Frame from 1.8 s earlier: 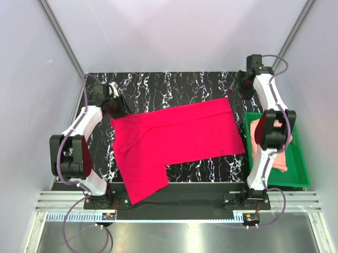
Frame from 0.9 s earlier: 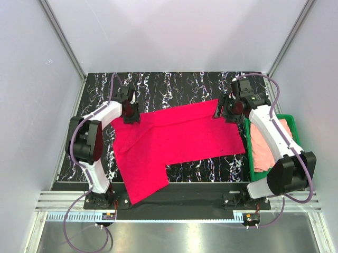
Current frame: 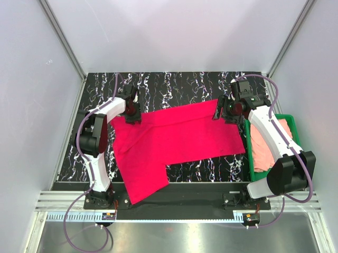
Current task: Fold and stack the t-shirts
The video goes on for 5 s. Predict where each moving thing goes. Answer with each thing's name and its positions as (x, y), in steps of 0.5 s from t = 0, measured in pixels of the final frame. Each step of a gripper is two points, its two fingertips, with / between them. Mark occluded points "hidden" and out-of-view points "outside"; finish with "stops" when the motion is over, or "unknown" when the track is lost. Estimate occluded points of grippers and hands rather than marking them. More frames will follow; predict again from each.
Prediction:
robot's left gripper: (135, 124)/(140, 123) (137, 124)/(137, 124) (142, 131)/(142, 131) (152, 138)/(156, 138) (132, 132)/(137, 130) (128, 142)/(130, 140) (124, 145)/(127, 143) (124, 146)/(126, 144) (123, 147)/(125, 146) (123, 150)/(125, 148) (116, 144)/(122, 140)
robot's right gripper: (212, 119)/(225, 122) (212, 119)/(224, 122) (211, 121)/(223, 125) (209, 125)/(221, 130) (184, 127)/(193, 131) (160, 136)/(163, 138) (154, 142)/(157, 144) (153, 142)/(156, 144) (155, 144)/(155, 144) (158, 146)/(158, 146) (159, 144)/(163, 145)

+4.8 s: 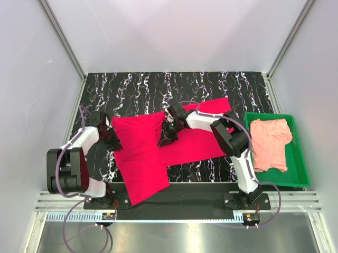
red t-shirt: (171, 142) (170, 142) (170, 141) (165, 136) (163, 130) stops
robot's left gripper: (120, 150)/(122, 148) (115, 130)/(123, 127) (119, 133)/(128, 130) (114, 126)/(122, 122) (112, 111)/(122, 105) (102, 120)/(115, 113) (106, 158)/(113, 150) (109, 160)/(113, 156) (112, 166)/(116, 161) (113, 163)/(114, 162) (114, 162)/(114, 162)
robot's right gripper: (159, 145)/(161, 146) (168, 126)/(181, 126) (202, 104)/(216, 106) (205, 98)/(218, 100) (208, 91)/(220, 94) (214, 80)/(229, 85) (208, 119)/(218, 123) (209, 127)/(218, 130) (208, 129)/(218, 132) (210, 131)/(220, 134) (221, 144)/(231, 148)

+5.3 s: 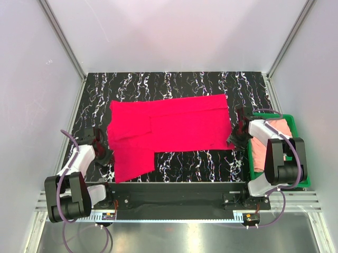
red t-shirt: (163, 130) (163, 130) (163, 131) (164, 131) (167, 124) (167, 120) (167, 118) stops
robot's left gripper: (114, 162)/(114, 162) (114, 162)/(114, 162) (113, 164)/(113, 164) (110, 154)/(110, 154) (110, 137)/(110, 137) (110, 125)/(110, 125) (108, 122)/(108, 122) (109, 121)/(109, 121) stops
robot's right gripper: (228, 146)/(234, 150) (232, 145)/(233, 146) (233, 148)/(233, 148) (233, 141)/(233, 141) (232, 129)/(232, 129) (230, 123)/(230, 123) (229, 118)/(229, 118) (228, 117)/(228, 117) (228, 116)/(228, 116) (227, 113)/(227, 113) (227, 114)/(227, 114)

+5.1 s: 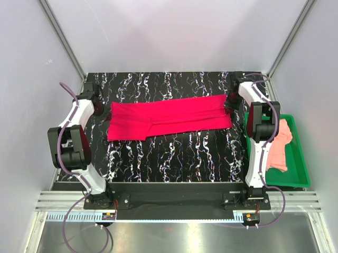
robot's left gripper: (110, 119)/(110, 119) (109, 117)/(109, 117) (106, 121)/(111, 116) (129, 105)/(134, 103) (158, 126)/(160, 126) (161, 121)/(164, 121) (160, 124)/(161, 124) (155, 118)/(157, 118) (155, 114)/(157, 114) (152, 119)/(154, 119) (154, 124)/(156, 124)
robot's right gripper: (227, 113)/(227, 113) (227, 111)/(227, 111) (224, 106)/(230, 109) (208, 109)/(215, 112) (202, 118)/(202, 118) (200, 117)/(200, 117) (200, 117)/(200, 117) (201, 118)/(201, 118) (206, 116)/(206, 116) (213, 110)/(213, 110) (214, 110)/(214, 110)

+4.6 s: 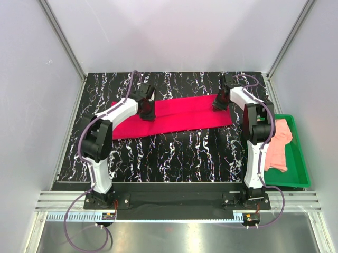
robot's left gripper: (152, 121)/(154, 120) (154, 121)/(156, 121) (156, 118)/(157, 118) (152, 121)/(155, 121) (153, 116)/(155, 116) (145, 115)/(151, 115) (123, 129)/(124, 129) (117, 134)/(117, 133) (113, 131)/(116, 130) (124, 130)/(127, 127) (124, 129)/(129, 126)
robot's right gripper: (214, 110)/(214, 110) (214, 110)/(214, 110) (214, 110)/(214, 110) (214, 110)/(214, 110) (214, 110)/(214, 110) (216, 111)/(217, 111) (215, 111)/(216, 112) (213, 120)/(213, 120) (214, 121)/(215, 121) (213, 117)/(216, 119) (211, 119)/(218, 121)

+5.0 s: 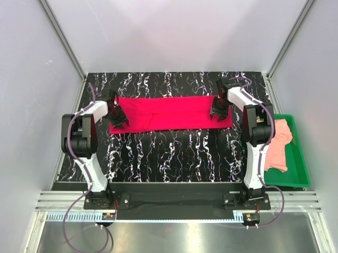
red t-shirt: (170, 113) (170, 121) (170, 124) (170, 124) (172, 124) (176, 123) (176, 123) (175, 128) (173, 131) stops
robot's left gripper: (124, 128)/(128, 125) (119, 116)/(125, 115) (116, 104)/(127, 99) (132, 114)/(140, 108) (135, 107)/(143, 101) (138, 102)/(148, 100) (140, 101)/(150, 100) (146, 98)/(156, 97) (151, 96)/(161, 95) (119, 61)/(132, 58) (122, 121)/(134, 116)
robot's right gripper: (211, 119)/(218, 121) (203, 145)/(210, 147) (192, 134)/(208, 136) (199, 134)/(215, 137) (205, 136)/(221, 139) (198, 128)/(215, 130) (189, 129)/(204, 127) (190, 141)/(206, 139) (171, 154)/(188, 154) (166, 121)/(183, 117) (150, 105)/(164, 98)

